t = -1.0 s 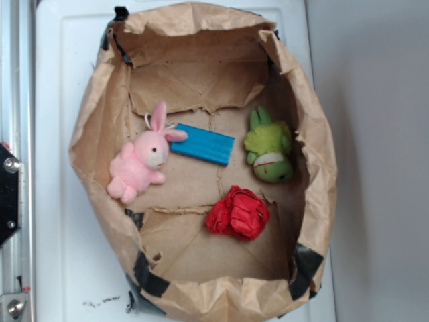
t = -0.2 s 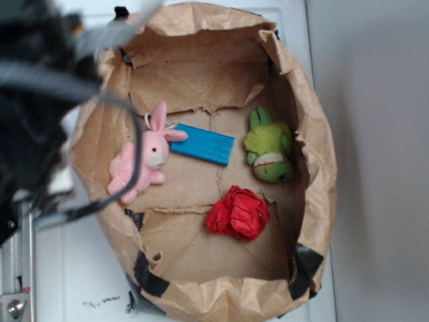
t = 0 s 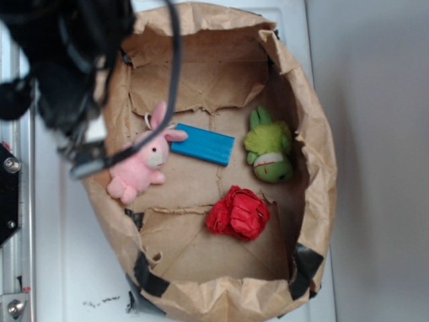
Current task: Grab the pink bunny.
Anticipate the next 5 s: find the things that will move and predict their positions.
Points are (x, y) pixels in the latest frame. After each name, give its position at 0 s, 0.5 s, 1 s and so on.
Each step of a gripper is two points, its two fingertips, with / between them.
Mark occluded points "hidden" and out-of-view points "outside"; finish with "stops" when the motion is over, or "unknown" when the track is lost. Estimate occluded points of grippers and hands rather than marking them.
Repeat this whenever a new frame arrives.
black robot gripper: (99, 127)/(90, 37) (162, 116)/(135, 45) (200, 152)/(168, 84) (204, 161)/(166, 89) (202, 174)/(139, 93) (160, 200)/(125, 115) (172, 204)/(137, 123) (186, 199)/(154, 122) (192, 191)/(164, 118) (193, 186)/(168, 114) (174, 191)/(151, 117)

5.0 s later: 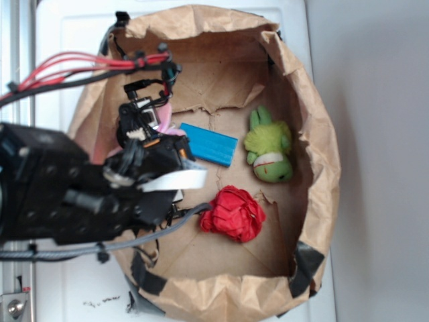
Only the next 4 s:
pink plush bunny: (140, 156) (138, 157) (137, 157) (136, 157) (136, 158) (138, 157) (169, 166) (222, 198) (234, 219)
black robot gripper: (174, 191)/(151, 117) (183, 196)/(167, 117) (176, 182)/(162, 112) (169, 177)/(156, 117) (168, 173)/(155, 124) (170, 167)/(156, 129) (198, 174)/(183, 138) (239, 208)/(228, 171) (247, 229)/(240, 191)

